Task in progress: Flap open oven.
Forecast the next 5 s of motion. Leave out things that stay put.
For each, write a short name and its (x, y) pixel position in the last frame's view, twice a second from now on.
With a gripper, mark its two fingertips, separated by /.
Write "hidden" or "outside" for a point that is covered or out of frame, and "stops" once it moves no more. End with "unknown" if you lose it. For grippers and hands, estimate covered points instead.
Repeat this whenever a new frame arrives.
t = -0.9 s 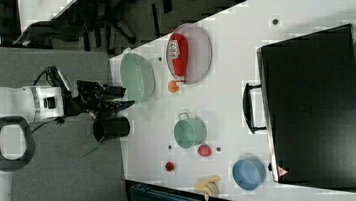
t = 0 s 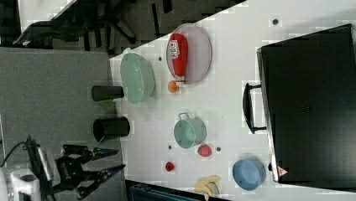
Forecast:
oven door with black handle: (264, 107) (264, 107) (264, 107) (264, 107) (264, 107) (263, 107) (263, 107) (259, 106) (255, 106) (252, 105) (252, 105)
robot gripper: (125, 165)/(118, 151) (155, 147)/(150, 138) (186, 131)/(183, 126) (218, 122)/(216, 119) (251, 114)/(249, 112) (260, 111)/(259, 109) (258, 111)/(257, 108) (253, 112)/(252, 110) (246, 114)/(246, 112) (237, 115)/(237, 112) (218, 109)/(216, 106)

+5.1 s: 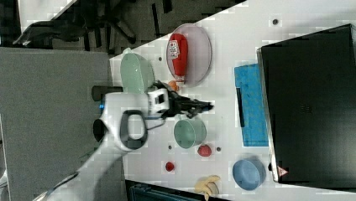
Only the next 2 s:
robot gripper: (213, 107)/(211, 104) (150, 109)/(147, 104) (140, 114)/(136, 109) (136, 121)/(133, 115) (135, 124)/(132, 118)

